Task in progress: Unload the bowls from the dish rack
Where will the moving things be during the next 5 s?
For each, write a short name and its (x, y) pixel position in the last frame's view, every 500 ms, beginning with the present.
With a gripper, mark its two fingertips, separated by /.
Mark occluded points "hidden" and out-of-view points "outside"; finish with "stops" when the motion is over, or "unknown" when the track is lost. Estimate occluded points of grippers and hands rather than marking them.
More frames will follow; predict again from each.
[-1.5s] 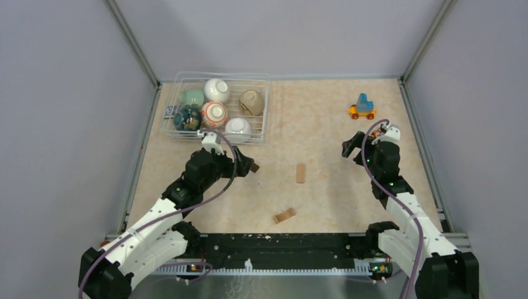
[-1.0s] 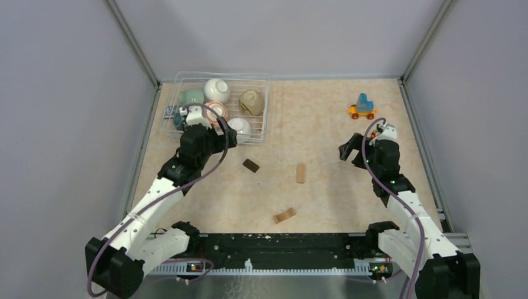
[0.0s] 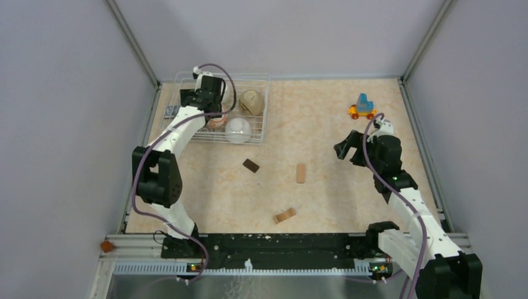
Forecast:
robot's left gripper: (185, 114)/(208, 113) (179, 116)/(201, 116) (180, 118)/(200, 118) (179, 119)/(198, 119) (177, 118)/(196, 117) (180, 116)/(199, 115) (183, 112)/(202, 114) (183, 110)/(202, 112) (189, 106)/(209, 104) (187, 107)/(206, 103) (181, 111)/(199, 104)

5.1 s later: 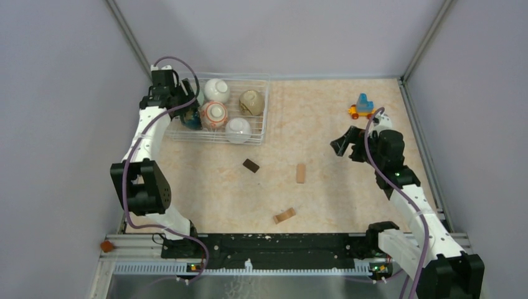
dark teal bowl with olive interior: (191, 116) (198, 112) (208, 109) (234, 114) (259, 119) (269, 121) (289, 122) (308, 120) (317, 106) (321, 106) (323, 106)
robot's left gripper: (181, 112)/(198, 104) (180, 111)/(195, 102) (194, 108)/(206, 98) (211, 110)/(218, 99) (249, 117)/(254, 109) (254, 118)/(258, 110) (250, 113)/(259, 107) (228, 116)/(244, 111) (210, 112)/(230, 108) (204, 111)/(224, 107) (198, 115)/(219, 109)
robot's right gripper: (332, 142)/(352, 146) (331, 141)/(350, 144) (313, 136)/(330, 138) (285, 126)/(301, 127) (271, 122)/(283, 123) (279, 122)/(279, 123) (300, 126)/(301, 127) (324, 124)/(325, 124) (333, 109)/(334, 109) (335, 113)/(335, 113) (329, 108)/(341, 112)

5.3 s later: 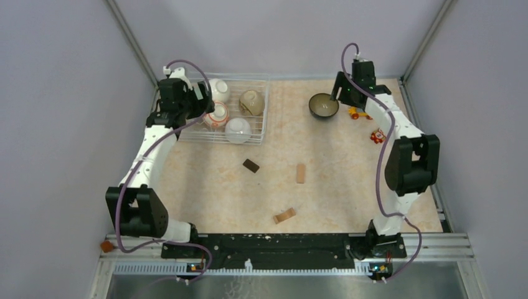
orange and white patterned bowl: (216, 115) (216, 115) (216, 115) (216, 115) (216, 115) (217, 115) (219, 113) (225, 109) (227, 102) (260, 105) (279, 99)
robot's left gripper: (191, 109)/(213, 103) (200, 113)/(220, 108) (199, 115)/(217, 108) (204, 118)/(219, 111) (206, 119)/(220, 111) (209, 119)/(222, 111) (210, 118)/(221, 111) (215, 113)/(227, 107) (215, 106)/(227, 101) (247, 109)/(255, 104) (270, 104)/(273, 99)
robot's right gripper: (332, 98)/(348, 102) (320, 107)/(341, 110) (319, 105)/(341, 106) (318, 108)/(339, 110) (317, 109)/(338, 110) (318, 108)/(338, 109) (318, 108)/(339, 109) (318, 108)/(338, 109) (316, 109)/(335, 109) (303, 113)/(320, 112) (298, 109)/(311, 107)

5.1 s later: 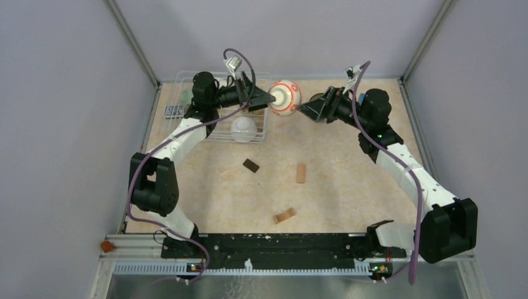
orange and white patterned bowl: (284, 97) (294, 97) (300, 99) (299, 119) (304, 145) (321, 142) (348, 133) (354, 130) (354, 129) (352, 130) (346, 130)
robot's left gripper: (273, 103)/(275, 98) (283, 102)/(281, 97) (286, 101)/(281, 96) (270, 98)/(271, 93) (243, 108)/(256, 105) (231, 111)/(248, 109) (223, 112)/(242, 110) (222, 112)/(241, 110) (221, 114)/(240, 113) (221, 114)/(240, 113) (217, 115)/(237, 114)
robot's right gripper: (297, 107)/(308, 105) (298, 102)/(300, 99) (299, 101)/(299, 100) (297, 113)/(297, 114) (299, 138)/(299, 139) (326, 124)/(326, 124) (341, 121)/(342, 121) (341, 130)/(342, 130) (342, 130)/(343, 130) (339, 130)/(347, 129) (336, 113)/(356, 112)

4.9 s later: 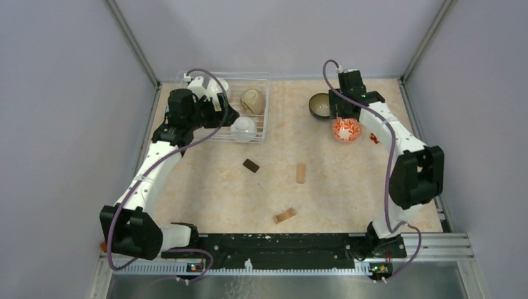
robot's left gripper: (218, 115)/(238, 114) (216, 119)/(236, 117) (210, 108)/(232, 106) (194, 89)/(217, 89) (188, 92)/(209, 96) (187, 92)/(208, 95) (187, 97)/(207, 100) (186, 98)/(204, 100) (183, 98)/(200, 99) (181, 96)/(198, 95) (179, 88)/(198, 84)
robot's right gripper: (336, 115)/(355, 113) (326, 114)/(349, 112) (320, 120)/(340, 118) (318, 124)/(337, 122) stops

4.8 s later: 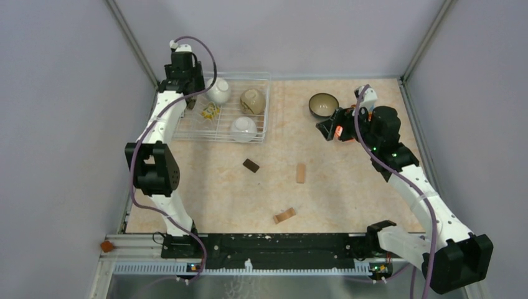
pale green bowl: (190, 99) (200, 103) (212, 108) (225, 110) (237, 104) (239, 96) (243, 91) (254, 107) (291, 116) (343, 140) (369, 151)
robot's left gripper: (178, 88)/(196, 85) (195, 99)/(212, 93) (205, 104)/(220, 98) (216, 105)/(227, 97) (224, 101)/(232, 92) (226, 94)/(231, 84) (229, 90)/(232, 80) (220, 97)/(228, 88) (204, 105)/(218, 98) (203, 114)/(218, 107) (207, 120)/(221, 112)
robot's right gripper: (317, 124)/(335, 120) (315, 125)/(332, 122) (314, 126)/(330, 123) (309, 129)/(324, 127) (278, 115)/(291, 114) (253, 98)/(264, 100) (250, 100)/(251, 100) (260, 110)/(260, 111) (308, 116)/(308, 116) (362, 151)/(362, 152) (383, 163)/(383, 164)

